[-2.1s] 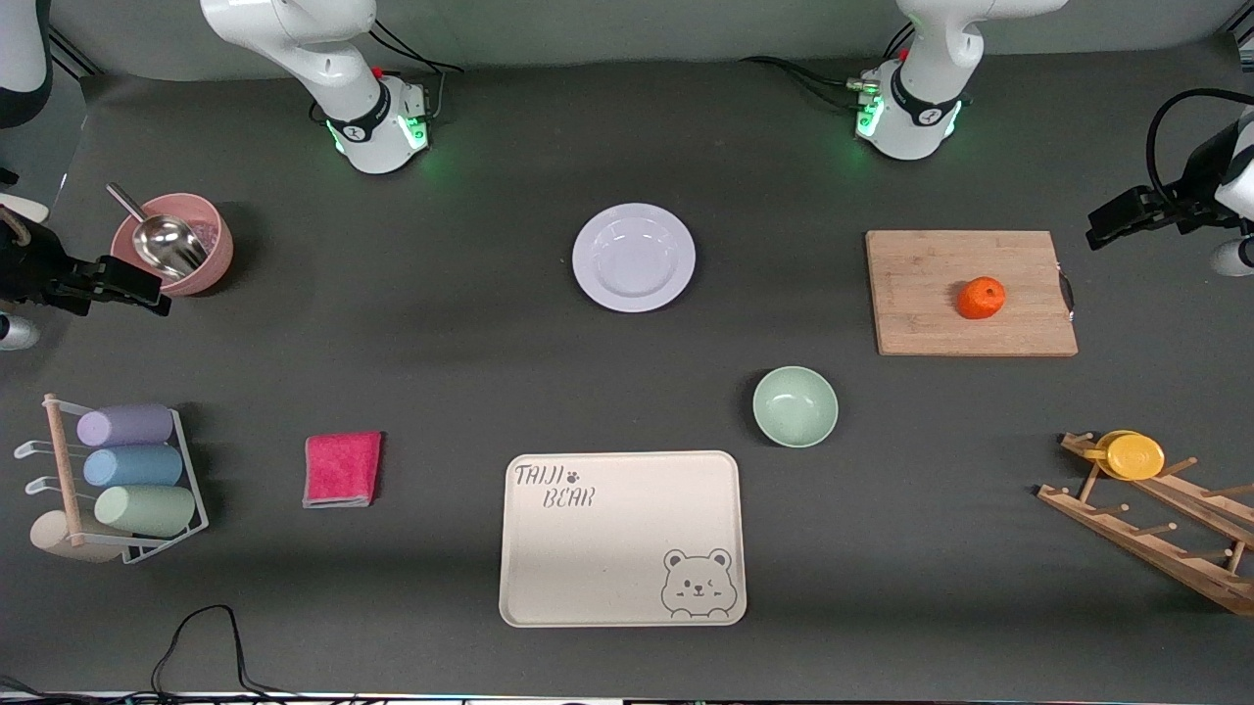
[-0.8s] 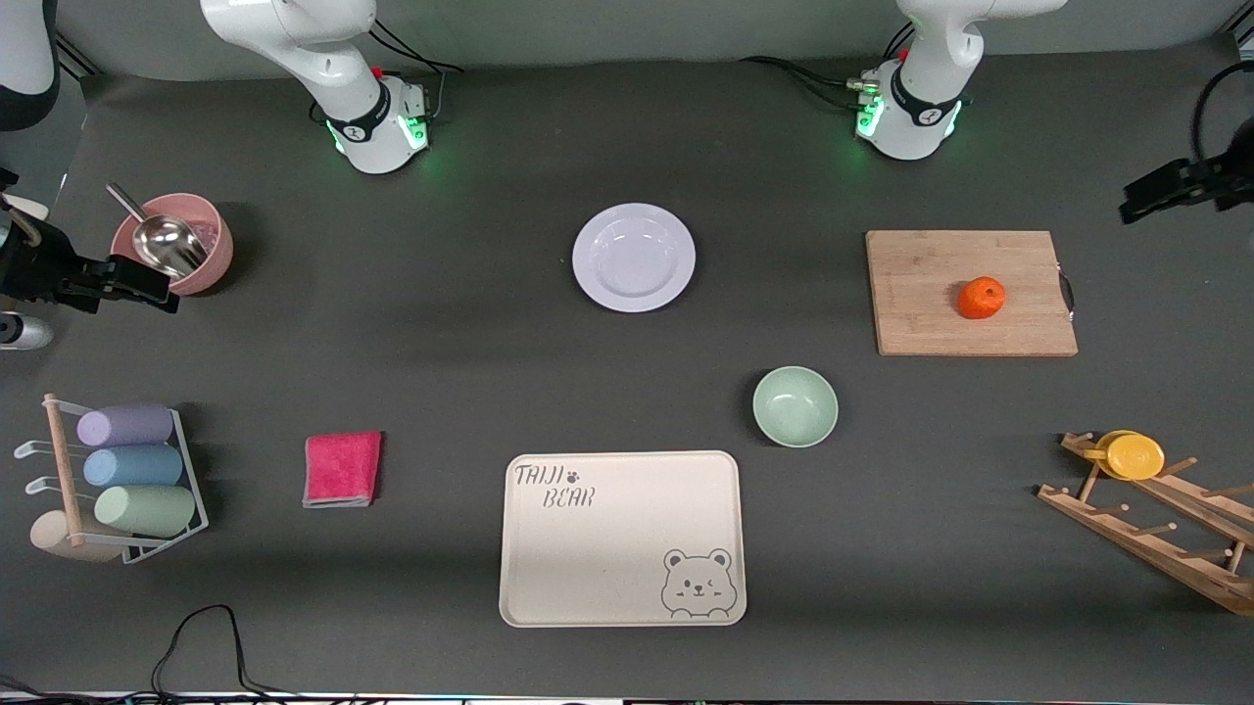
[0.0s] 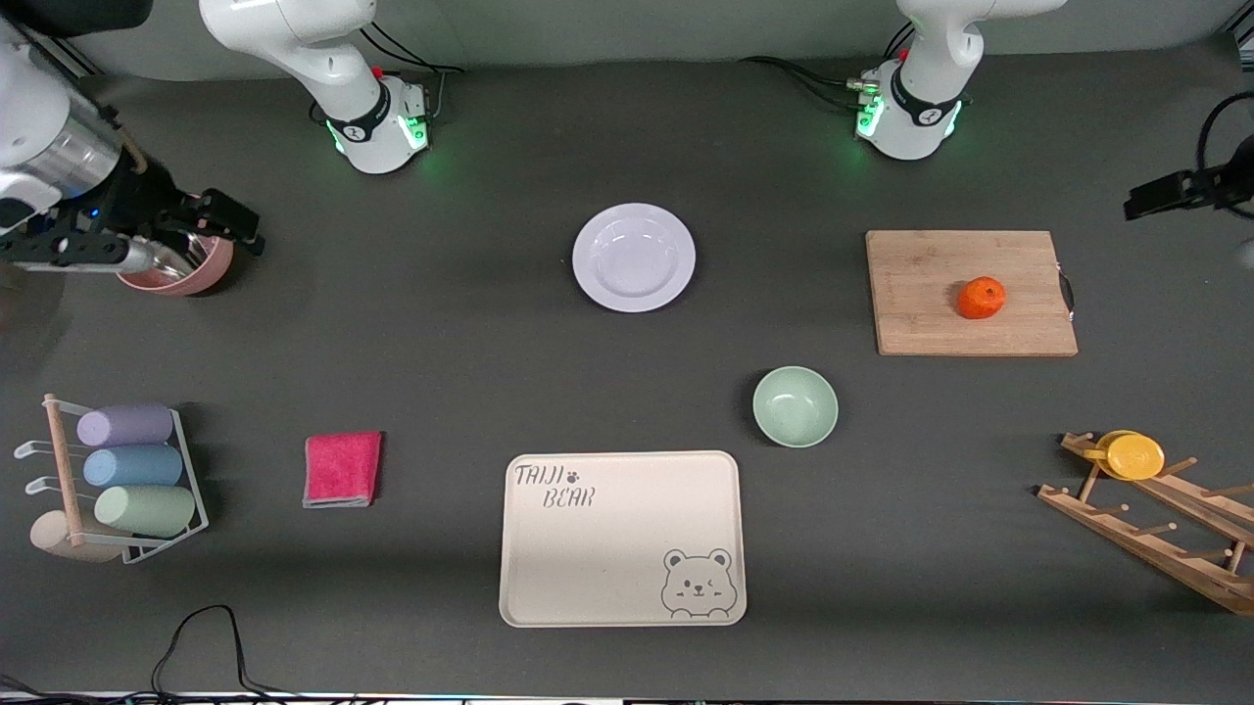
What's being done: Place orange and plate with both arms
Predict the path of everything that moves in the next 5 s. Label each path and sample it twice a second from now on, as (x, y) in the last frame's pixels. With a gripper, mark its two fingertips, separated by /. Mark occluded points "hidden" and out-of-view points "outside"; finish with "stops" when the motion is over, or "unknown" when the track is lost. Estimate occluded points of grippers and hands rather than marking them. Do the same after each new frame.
orange: (982, 298) (982, 298) (982, 298) (982, 298) (982, 298) (978, 298) (1006, 282) (1122, 217) (1100, 218) (1020, 248) (906, 298)
robot's left gripper: (1126, 215)/(1208, 204) (1034, 271)/(1098, 265) (981, 288)/(1036, 282) (960, 304)/(1012, 299) (955, 301)/(1005, 295) (960, 301)/(997, 297) (988, 287)/(1028, 282) (1103, 216)/(1158, 208) (1110, 212)/(1170, 204) (993, 248)/(1048, 241) (875, 306)/(925, 295)
robot's right gripper: (194, 245)/(263, 246) (239, 218)/(306, 218) (286, 228)/(335, 222) (374, 246)/(405, 228) (438, 264)/(453, 241) (473, 283)/(481, 260) (484, 282)/(489, 262) (487, 280)/(492, 263) stops

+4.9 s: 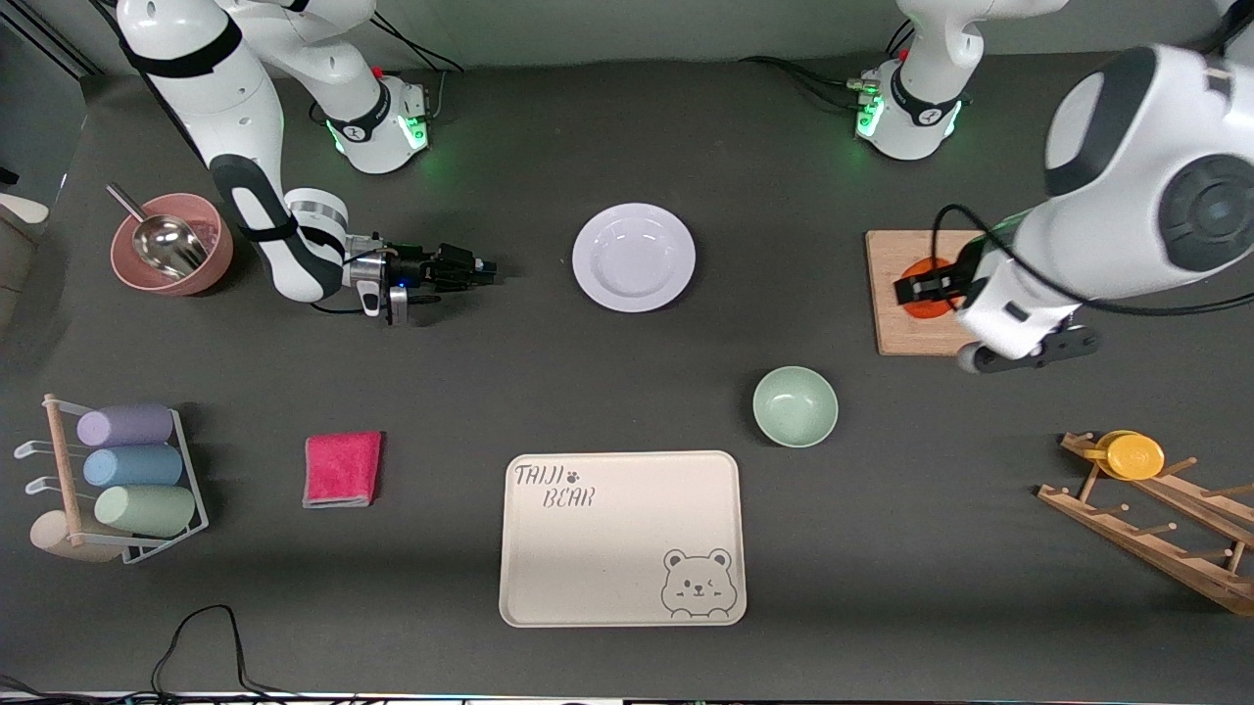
orange: (931, 288) (840, 324) (804, 329) hidden hidden hidden hidden hidden hidden hidden hidden
robot's left gripper: (907, 293)/(957, 283) (814, 333)/(860, 319) (782, 338)/(826, 322) (693, 298)/(736, 281) (633, 266)/(669, 253) (622, 256)/(655, 245) (619, 256)/(651, 244) (614, 260)/(658, 243) (655, 283)/(704, 263) (798, 295)/(861, 279) (1007, 305)/(1075, 292)
robot's right gripper: (493, 277)/(496, 268) (494, 279)/(497, 270) (494, 279)/(497, 270) (494, 279)/(497, 270) (494, 279)/(497, 270) (494, 279)/(497, 269) (494, 279)/(497, 269) (495, 278)/(498, 268) (495, 277)/(498, 268) (502, 280)/(504, 271) (567, 275)/(570, 265)

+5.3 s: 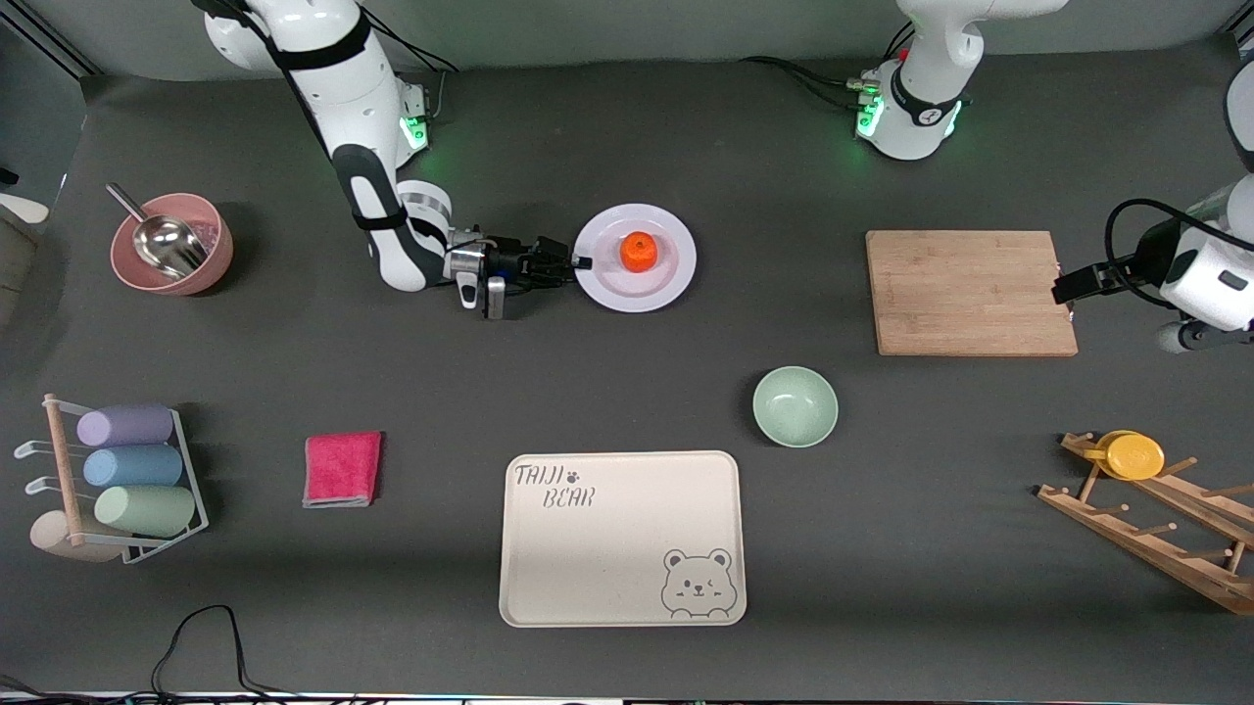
orange: (639, 251) (639, 251) (641, 253) (641, 257) (626, 279) (617, 308) (612, 417) (626, 488) (628, 517) stops
pale lavender plate: (633, 257) (635, 258) (637, 257) (637, 263) (622, 286) (613, 316) (608, 425) (620, 497) (623, 526) stops
robot's left gripper: (1059, 296)/(1129, 281) (1060, 264)/(1137, 251) (1045, 265)/(1121, 253) (1030, 276)/(1104, 265) (1018, 276)/(1092, 266) (1022, 277)/(1097, 267) (1018, 277)/(1094, 268) (1017, 285)/(1092, 276) stops
robot's right gripper: (589, 275)/(592, 264) (592, 276)/(595, 267) (594, 273)/(594, 272) (597, 277)/(597, 276) (571, 308)/(571, 307) (560, 337)/(560, 336) (548, 445)/(549, 444) (566, 527)/(566, 527) stops

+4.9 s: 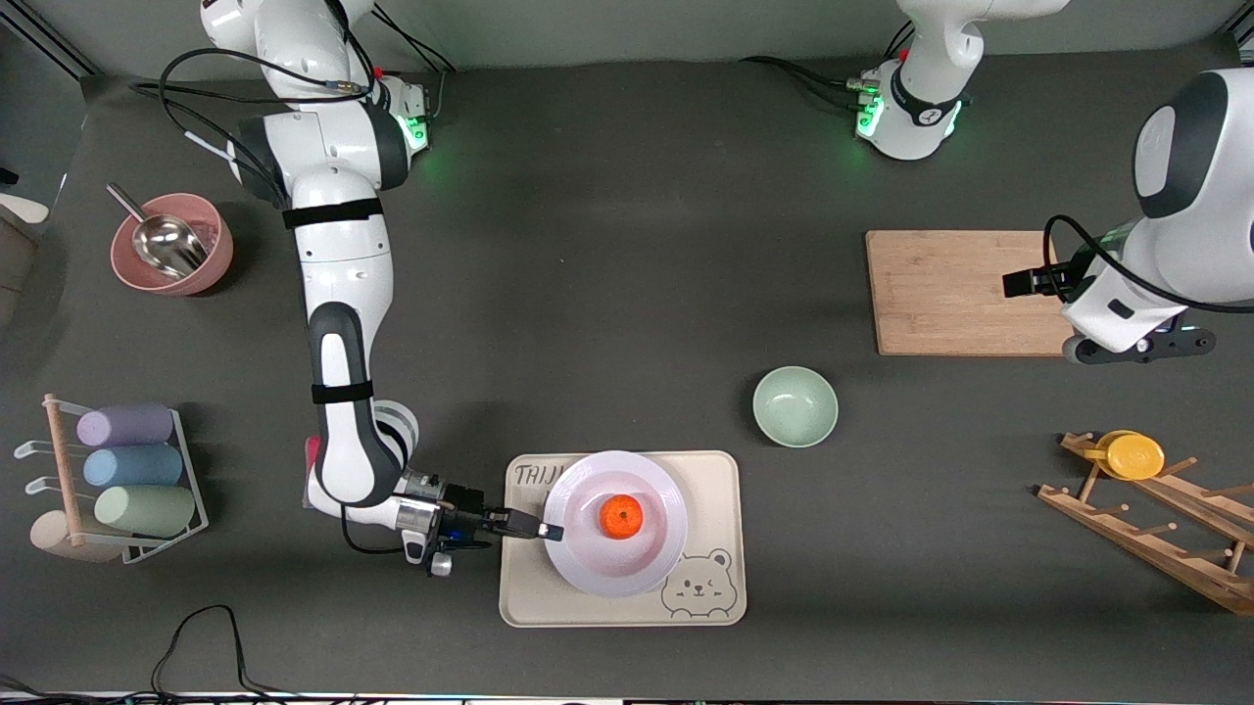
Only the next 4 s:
robot's left gripper: (1016, 287)/(1091, 278) (1015, 287)/(1090, 278) (1015, 287)/(1090, 278) (1015, 286)/(1090, 278) (1017, 285)/(1092, 276) (1050, 245)/(1132, 234) (1065, 212)/(1144, 199) stops
robot's right gripper: (562, 536)/(562, 536) (561, 536)/(564, 534) (554, 534)/(561, 531) (477, 526)/(491, 524) (326, 463)/(361, 448) (154, 372)/(220, 361) (107, 325)/(178, 319) (95, 314)/(170, 309) (97, 306)/(171, 303)

